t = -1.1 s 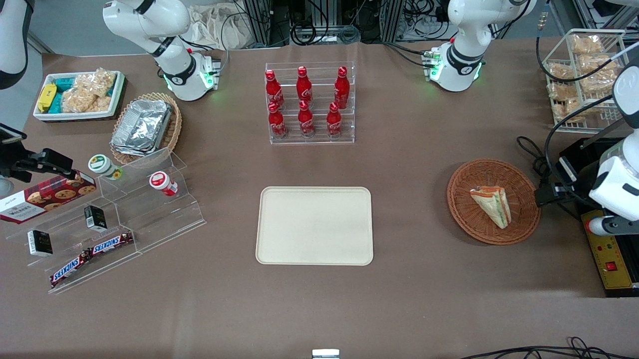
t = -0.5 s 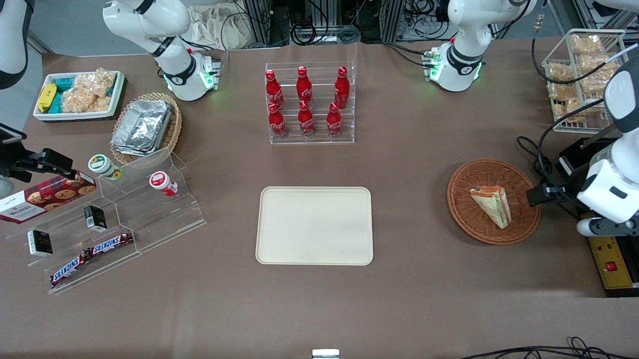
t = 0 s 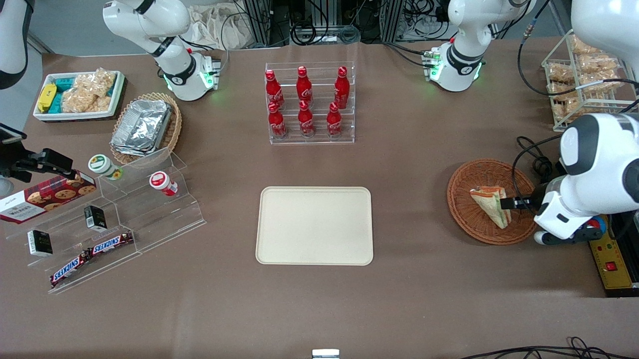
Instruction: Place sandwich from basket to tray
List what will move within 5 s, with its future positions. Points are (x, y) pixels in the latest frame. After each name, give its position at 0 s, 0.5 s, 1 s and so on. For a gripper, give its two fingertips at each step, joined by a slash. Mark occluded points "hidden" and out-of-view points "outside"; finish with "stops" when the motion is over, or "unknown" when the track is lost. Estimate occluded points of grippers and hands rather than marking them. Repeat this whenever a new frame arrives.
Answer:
wrapped triangular sandwich: (493, 205) (493, 205) (493, 205) (495, 205) (516, 201) (497, 203) (438, 214) (379, 224) hidden (357, 228) (357, 228)
right gripper: (501, 205)/(507, 200) (490, 211)/(504, 201) (483, 213)/(500, 201) (488, 209)/(501, 201) (507, 202)/(520, 194) (486, 197)/(500, 191) (429, 211)/(443, 207) (372, 224)/(386, 223) (352, 226)/(373, 226) (393, 211)/(412, 211) (482, 205)/(494, 200)

